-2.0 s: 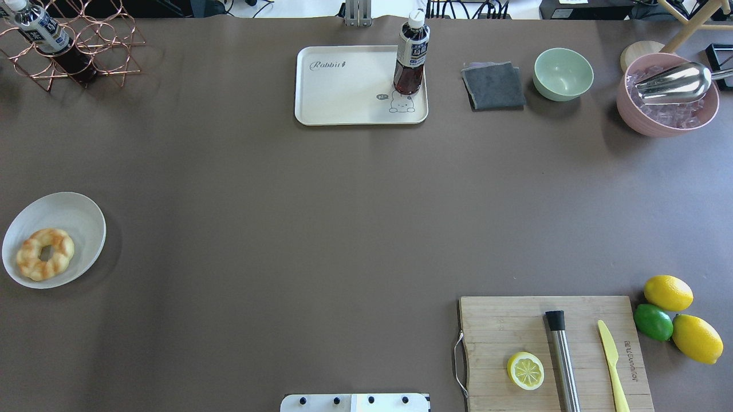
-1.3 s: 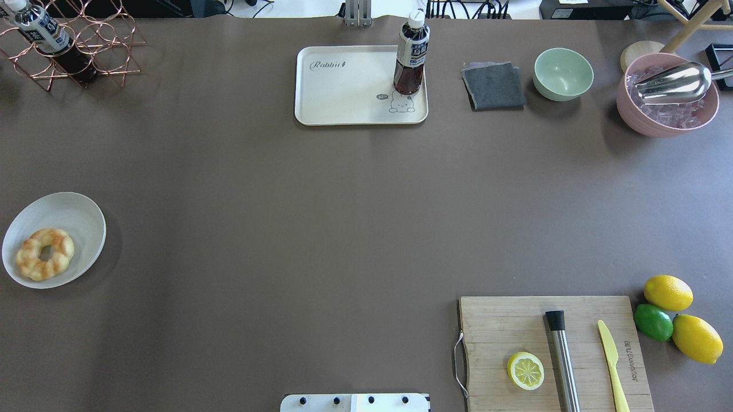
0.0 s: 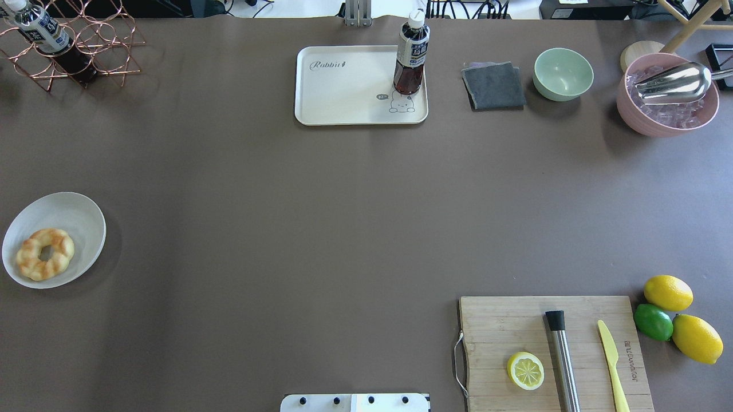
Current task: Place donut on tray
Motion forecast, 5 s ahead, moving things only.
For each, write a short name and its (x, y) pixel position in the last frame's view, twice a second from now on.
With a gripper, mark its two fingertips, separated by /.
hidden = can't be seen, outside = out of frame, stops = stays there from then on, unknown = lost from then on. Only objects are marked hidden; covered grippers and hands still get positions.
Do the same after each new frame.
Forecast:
white plate: (54, 240) (54, 240) (54, 240) (54, 240) (54, 240) (54, 240) (54, 240) (54, 240) (53, 240) (56, 239) (76, 232)
golden twisted donut: (45, 254) (45, 254) (45, 254) (45, 254) (45, 254) (45, 254) (45, 254) (45, 254) (44, 254) (48, 254) (68, 247)
robot gripper: outside outside outside outside outside (13, 216)/(8, 229) (18, 222)/(14, 234) (23, 227)/(20, 237) (27, 230)/(23, 237) (27, 231)/(25, 235) (41, 224)/(39, 229)

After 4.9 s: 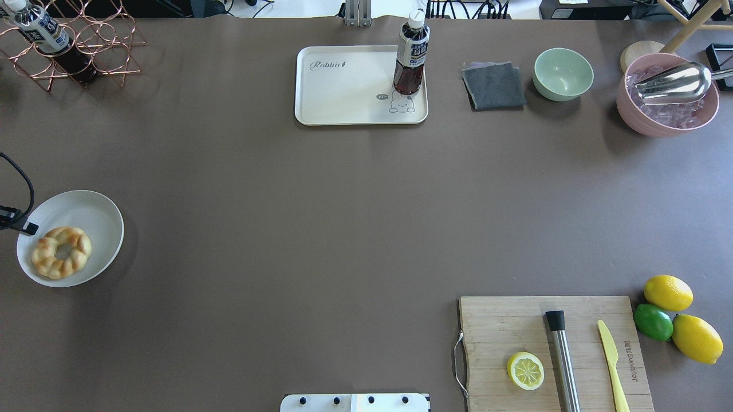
white plate: (70, 238) (102, 205) (170, 140) (227, 119) (281, 104) (308, 92) (326, 81) (339, 78) stops
golden twisted donut: (62, 253) (94, 221) (166, 155) (225, 133) (282, 118) (311, 106) (333, 94) (346, 89) stops
robot gripper: (37, 230)/(34, 235) (61, 200)/(59, 204) (128, 144)/(126, 149) (187, 129)/(184, 133) (244, 119)/(241, 123) (277, 112)/(274, 115) (301, 106)/(299, 109) (319, 101)/(314, 109) (320, 85)/(296, 118) (261, 95)/(256, 114) (131, 150)/(128, 158)

